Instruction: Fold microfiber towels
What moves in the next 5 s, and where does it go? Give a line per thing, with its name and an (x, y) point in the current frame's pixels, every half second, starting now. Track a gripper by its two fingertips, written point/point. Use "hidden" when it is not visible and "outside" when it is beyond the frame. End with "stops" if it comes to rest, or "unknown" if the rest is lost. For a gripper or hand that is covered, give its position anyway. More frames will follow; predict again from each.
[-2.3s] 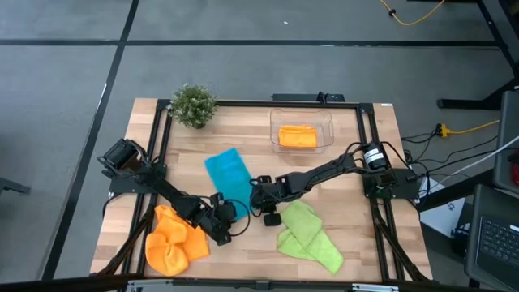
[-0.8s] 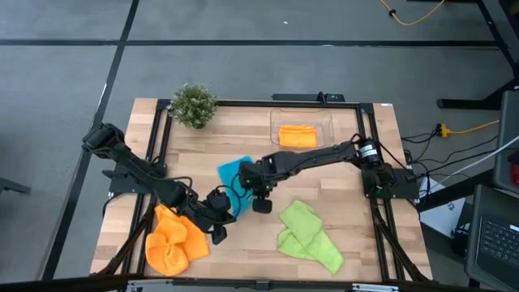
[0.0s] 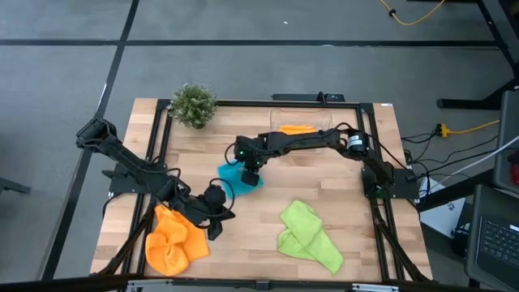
blue microfiber towel: (240, 178) (239, 177) (239, 177) (239, 177) (239, 177) (241, 177) (243, 188) (240, 195) stops
robot's left gripper: (235, 217)/(235, 217) (234, 216)/(234, 216) (232, 215)/(232, 215) (233, 212)/(233, 212) (241, 198)/(242, 199) (238, 178)/(241, 181) (237, 196)/(239, 200) (236, 203)/(237, 208) (230, 198)/(231, 204) (229, 209)/(230, 215) (231, 213)/(232, 218)
robot's right gripper: (247, 167)/(247, 167) (244, 165)/(245, 162) (240, 157)/(243, 149) (274, 166)/(274, 156) (302, 160)/(305, 150) (303, 170)/(307, 162) (288, 188)/(289, 179) (283, 196)/(282, 186) (263, 204)/(262, 195) (256, 212)/(254, 203) (260, 216)/(256, 206)

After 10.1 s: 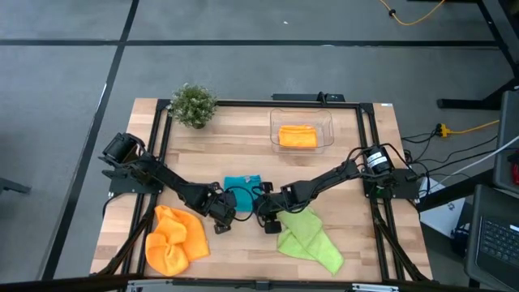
robot's left gripper: (226, 207)/(227, 214) (226, 208)/(227, 212) (227, 210)/(227, 210) (227, 215)/(227, 215) (233, 221)/(233, 221) (232, 220)/(232, 220) (231, 211)/(231, 211) (232, 219)/(232, 219) (231, 216)/(231, 216) (230, 205)/(230, 205) (228, 200)/(228, 200)
robot's right gripper: (259, 214)/(258, 208) (259, 212)/(258, 208) (259, 210)/(259, 210) (262, 213)/(262, 213) (263, 212)/(263, 212) (260, 205)/(260, 205) (258, 195)/(258, 195) (259, 202)/(260, 202) (260, 200)/(260, 200) (259, 191)/(259, 191) (256, 187)/(256, 187)

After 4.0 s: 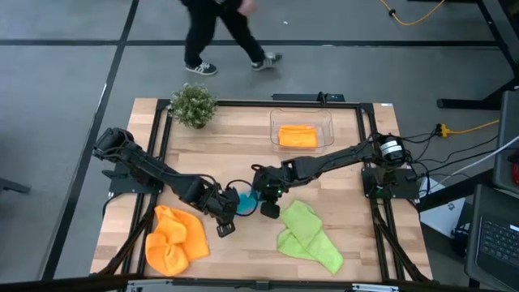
robot's left gripper: (231, 216)/(231, 216) (230, 205)/(230, 205) (228, 200)/(228, 200) (224, 198)/(224, 198) (223, 198)/(224, 200) (218, 199)/(222, 204) (223, 197)/(228, 202) (235, 189)/(238, 195) (236, 193)/(239, 199) (237, 192)/(240, 198) (223, 183)/(226, 190)
robot's right gripper: (260, 200)/(260, 200) (259, 191)/(259, 191) (256, 187)/(256, 187) (251, 181)/(251, 181) (250, 181)/(250, 179) (250, 181)/(250, 180) (248, 181)/(248, 180) (248, 181)/(248, 179) (247, 183)/(249, 174) (252, 174)/(255, 166) (258, 194)/(256, 184)

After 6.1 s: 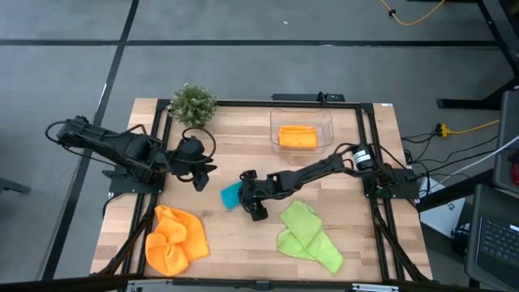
blue microfiber towel: (240, 193) (238, 191) (247, 178) (255, 165) (275, 147) (296, 129) (299, 128) (297, 132) stops
robot's right gripper: (245, 206)/(241, 190) (242, 195)/(241, 185) (243, 187)/(243, 186) (255, 165)/(256, 164) (295, 126)/(296, 124) (299, 127)/(299, 126) (298, 131)/(299, 129) (296, 137)/(299, 128) (288, 118)/(295, 112) (291, 134)/(299, 131) (290, 142)/(298, 138)

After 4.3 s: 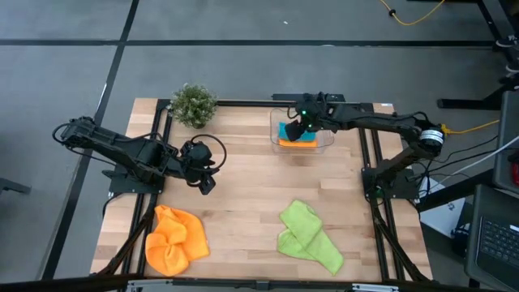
robot's left gripper: (216, 164)/(219, 170) (216, 164)/(219, 170) (216, 164)/(219, 170) (216, 164)/(219, 170) (215, 164)/(218, 170) (215, 162)/(218, 169) (215, 162)/(218, 169) (215, 163)/(219, 169) (217, 162)/(221, 168) (218, 159)/(222, 165) (230, 160)/(234, 166)
robot's right gripper: (293, 126)/(301, 122) (291, 143)/(298, 140) (290, 132)/(298, 128) (288, 141)/(296, 138) (293, 135)/(302, 131) (292, 144)/(300, 140) (294, 138)/(302, 134) (291, 149)/(298, 144) (298, 180)/(301, 170) (299, 188)/(302, 179) (303, 202)/(306, 192)

